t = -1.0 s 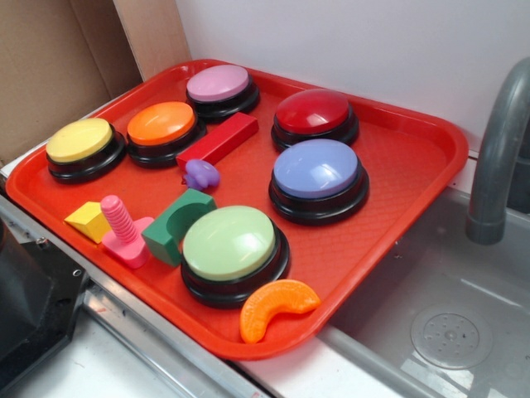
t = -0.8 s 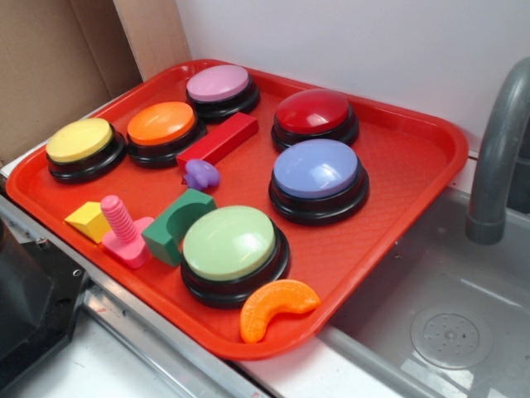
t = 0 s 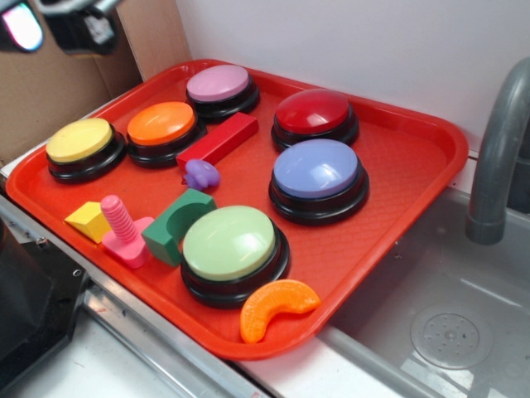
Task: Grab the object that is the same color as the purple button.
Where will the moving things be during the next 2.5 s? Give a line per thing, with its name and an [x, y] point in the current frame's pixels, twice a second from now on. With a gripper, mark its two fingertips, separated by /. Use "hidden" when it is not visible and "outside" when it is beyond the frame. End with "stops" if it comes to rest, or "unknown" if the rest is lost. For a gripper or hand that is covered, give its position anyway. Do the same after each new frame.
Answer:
small purple toy duck: [201, 175] [201, 175] [201, 175] [201, 175] [192, 160] [171, 125]
robot's right gripper: [38, 48]/[98, 48] [105, 114]/[172, 106] [149, 152]/[212, 138] [174, 180]/[230, 163] [185, 184]/[222, 173] [168, 144]/[203, 143]

